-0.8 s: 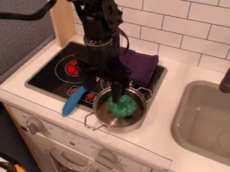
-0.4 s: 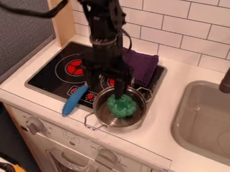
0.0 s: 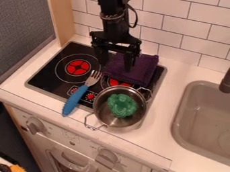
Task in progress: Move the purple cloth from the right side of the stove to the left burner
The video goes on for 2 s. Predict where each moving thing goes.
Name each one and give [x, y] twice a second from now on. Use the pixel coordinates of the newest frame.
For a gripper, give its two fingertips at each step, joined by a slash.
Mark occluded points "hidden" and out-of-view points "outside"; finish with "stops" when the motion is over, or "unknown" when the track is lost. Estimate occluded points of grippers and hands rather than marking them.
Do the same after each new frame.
purple cloth: [132, 67] [132, 67] [133, 66] [114, 62] [82, 56]
fork with blue handle: [80, 93] [80, 93] [80, 93] [76, 93] [68, 93]
black robot gripper: [103, 65]/[128, 71] [111, 70]/[135, 76] [113, 69]/[136, 75] [94, 65]/[116, 71] [62, 59]/[83, 64]

